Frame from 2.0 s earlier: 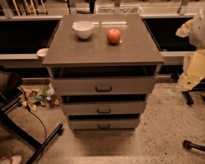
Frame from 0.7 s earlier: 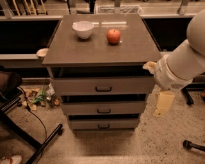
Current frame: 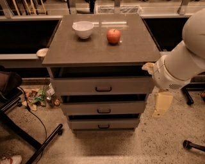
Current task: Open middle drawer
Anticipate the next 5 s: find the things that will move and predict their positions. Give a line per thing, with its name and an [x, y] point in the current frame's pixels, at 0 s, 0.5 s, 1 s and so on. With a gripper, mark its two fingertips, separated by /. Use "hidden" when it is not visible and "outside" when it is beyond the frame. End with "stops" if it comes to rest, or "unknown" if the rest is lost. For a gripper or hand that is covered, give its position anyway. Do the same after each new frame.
robot gripper: [143, 68]/[154, 117] [136, 80]/[148, 124] [130, 93]/[141, 132] [126, 102]/[136, 137] [125, 103]/[135, 137] [124, 105]/[133, 136] [125, 105]/[132, 135] [125, 104]/[131, 134] [124, 101]/[130, 130] [123, 99]/[128, 127] [122, 97]/[125, 124]

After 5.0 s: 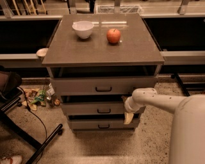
gray drawer with black handle: [103, 100] [103, 100] [103, 100] [104, 103] [104, 105] stops
robot gripper: [122, 97]/[125, 124] [121, 98]/[124, 122] [121, 100]/[122, 118] [122, 104]/[123, 116] [122, 106]/[122, 117] [122, 106]/[122, 117] [122, 106]/[122, 117] [122, 103]/[123, 119] [122, 99]/[124, 125] [124, 103]/[125, 130] [125, 108]/[126, 131]

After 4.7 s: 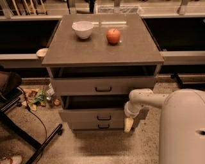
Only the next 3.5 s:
gray drawer with black handle: [104, 105] [104, 107] [104, 109] [104, 113] [104, 117] stops
robot gripper: [125, 105]/[126, 132] [125, 110]/[126, 131] [126, 114]/[126, 129] [126, 119]/[126, 129] [126, 124]/[127, 134] [125, 122]/[127, 135] [125, 120]/[126, 135] [124, 119]/[126, 135]

